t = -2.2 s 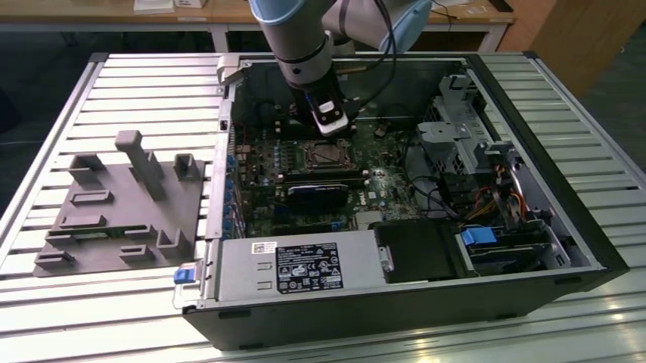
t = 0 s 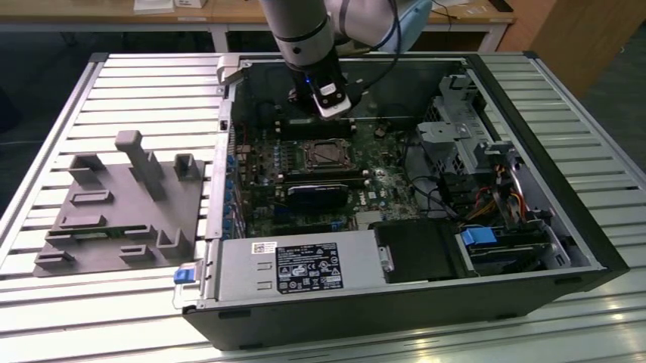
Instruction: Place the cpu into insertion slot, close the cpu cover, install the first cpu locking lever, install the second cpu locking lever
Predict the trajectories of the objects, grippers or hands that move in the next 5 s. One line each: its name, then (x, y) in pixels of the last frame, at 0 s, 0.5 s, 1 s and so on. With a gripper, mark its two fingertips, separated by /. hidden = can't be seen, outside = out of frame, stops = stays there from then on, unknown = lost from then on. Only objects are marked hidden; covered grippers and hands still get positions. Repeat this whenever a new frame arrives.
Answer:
gripper: (334, 129)/(334, 129) (333, 131)/(333, 131) (331, 135)/(331, 135) (331, 138)/(331, 138) (330, 141)/(330, 141) (330, 143)/(330, 143) (334, 144)/(334, 144) (336, 145)/(336, 145) (335, 146)/(335, 146) stops

